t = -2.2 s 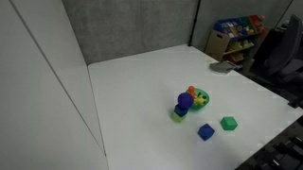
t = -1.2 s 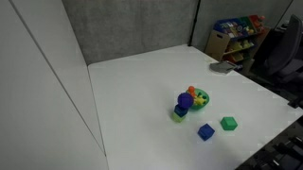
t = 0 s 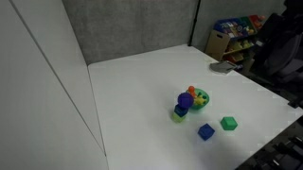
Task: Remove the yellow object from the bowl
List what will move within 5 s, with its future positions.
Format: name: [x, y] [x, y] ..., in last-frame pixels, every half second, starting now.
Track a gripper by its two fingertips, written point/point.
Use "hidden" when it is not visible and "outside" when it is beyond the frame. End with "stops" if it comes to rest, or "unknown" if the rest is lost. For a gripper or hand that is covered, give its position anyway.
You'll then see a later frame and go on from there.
gripper: [278, 49]/[258, 53] [257, 60]/[239, 64] [238, 70]/[222, 73] [236, 72]/[220, 76] [230, 68]/[215, 70] [217, 78]/[203, 80] [209, 88]/[196, 92] [208, 95]/[196, 99] [208, 96]/[195, 100] [205, 100]/[192, 103] [205, 98]/[192, 100]

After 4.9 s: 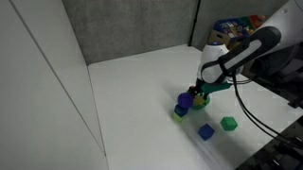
yellow spiky toy: [200, 100] [200, 100] [200, 99] [201, 96] [202, 90] [209, 81] [212, 99] stops
gripper: [205, 98]/[192, 101] [204, 99]/[193, 101] [201, 98]/[195, 99] [199, 97]/[195, 97] [197, 91]/[195, 92] [204, 81]/[203, 81] [221, 79]/[216, 80] [227, 79]/[214, 80] [228, 71]/[214, 73] [236, 68]/[221, 72] [244, 65]/[229, 71]

